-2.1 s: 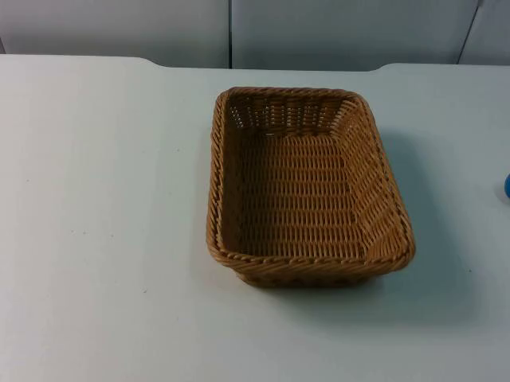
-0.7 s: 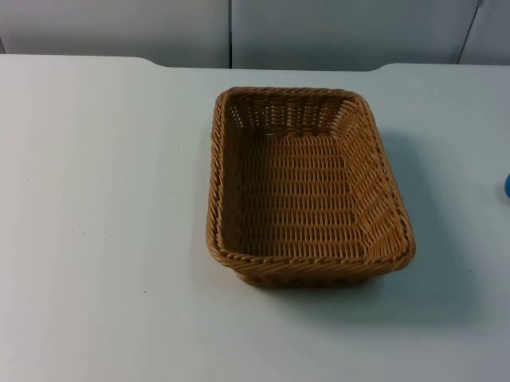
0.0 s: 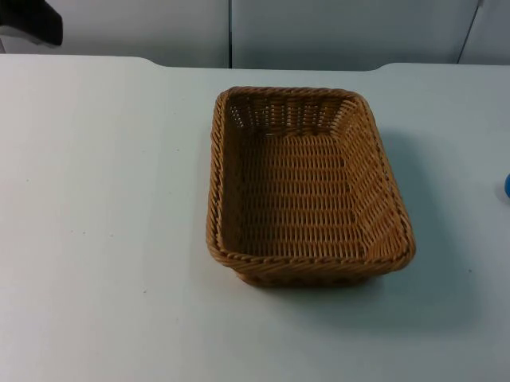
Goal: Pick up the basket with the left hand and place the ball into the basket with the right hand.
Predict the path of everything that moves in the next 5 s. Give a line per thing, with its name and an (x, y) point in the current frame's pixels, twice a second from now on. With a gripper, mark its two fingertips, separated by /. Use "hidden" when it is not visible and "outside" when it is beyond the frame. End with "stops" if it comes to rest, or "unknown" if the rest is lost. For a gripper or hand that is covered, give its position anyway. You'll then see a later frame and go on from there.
brown wicker basket: (308, 188) (308, 188) (308, 188) (308, 188) (308, 188) (309, 190) (312, 193) (309, 199) (294, 168) (259, 173) (267, 161)
left gripper: (61, 37)/(131, 0) (95, 79)/(168, 51) (130, 120)/(204, 101) (179, 152)/(254, 136) (199, 181)/(272, 163) (216, 187)/(267, 177) (234, 179)/(251, 182) (231, 182)/(248, 186) (203, 153)/(224, 154) (155, 159)/(179, 159) (156, 149)/(183, 147)

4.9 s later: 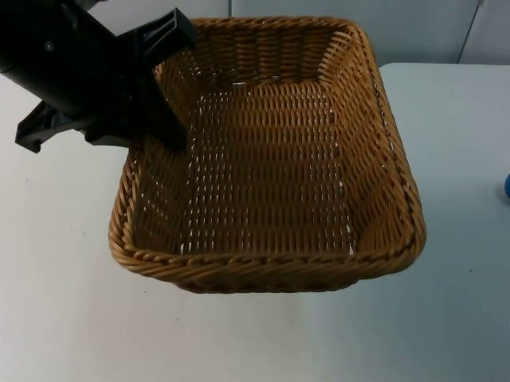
brown wicker basket: (267, 160) (267, 166) (261, 176) (255, 184) (253, 185) (252, 185) (252, 184) (252, 183) (254, 181) (255, 179) (256, 177)
left gripper: (156, 148)/(182, 146) (156, 152)/(183, 151) (152, 158)/(179, 158) (148, 162)/(176, 164) stops
right gripper: outside outside outside outside (489, 170)/(508, 179) (489, 198)/(508, 206) (499, 203)/(508, 208) (474, 178)/(481, 184) (398, 122)/(407, 134) (323, 67)/(333, 84) (240, 54)/(261, 97)

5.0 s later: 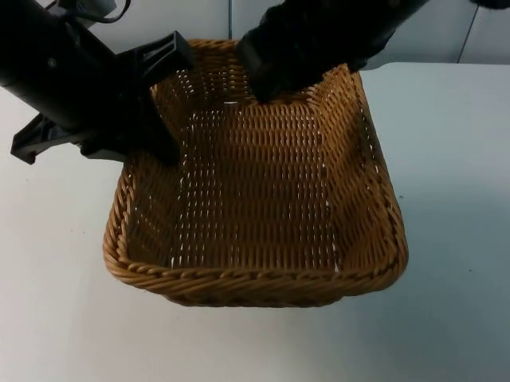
brown wicker basket: (256, 177) (256, 176) (256, 174) (257, 174) (257, 176) (257, 177) (267, 181) (279, 185) (308, 213) (323, 219) (323, 220)
blue ball: hidden hidden hidden hidden hidden (269, 146) (274, 150) (281, 154) (309, 187) (316, 195) (319, 196)
left gripper: (150, 162)/(175, 162) (150, 162)/(175, 162) (150, 162)/(175, 161) (150, 162)/(175, 161) (150, 162)/(175, 162) (151, 163)/(176, 163) (161, 168)/(185, 168) (174, 175)/(197, 174) (212, 205)/(231, 204) (231, 216)/(249, 213) (198, 208)/(244, 190)
right gripper: (240, 54)/(261, 97) (219, 108)/(242, 140) (209, 128)/(233, 156) (216, 116)/(237, 149) (230, 97)/(243, 136) (243, 77)/(250, 124) outside outside outside outside outside

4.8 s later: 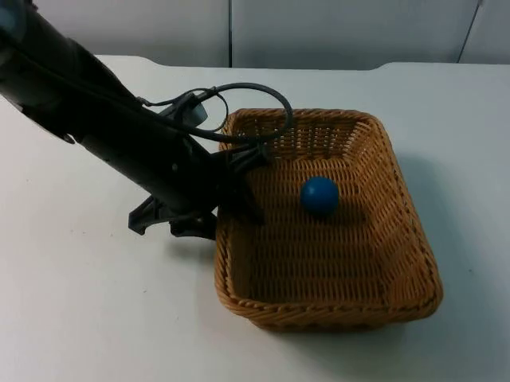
left gripper: (224, 236)/(262, 221) (158, 165)/(216, 144) (119, 122)/(188, 98) outside outside outside outside outside outside outside outside

